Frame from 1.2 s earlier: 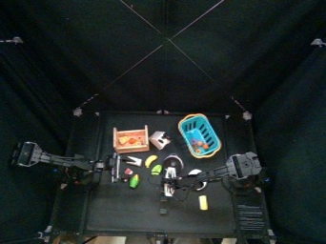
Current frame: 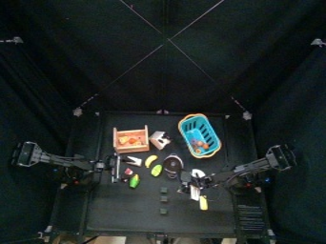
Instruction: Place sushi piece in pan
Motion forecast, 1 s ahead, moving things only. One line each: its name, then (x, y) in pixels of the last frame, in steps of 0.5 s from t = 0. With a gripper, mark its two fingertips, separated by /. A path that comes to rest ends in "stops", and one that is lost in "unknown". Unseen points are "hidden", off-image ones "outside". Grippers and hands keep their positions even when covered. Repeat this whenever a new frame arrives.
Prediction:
robot's right gripper: (182, 191)/(183, 185) (191, 182)/(192, 176) (193, 180)/(196, 174)

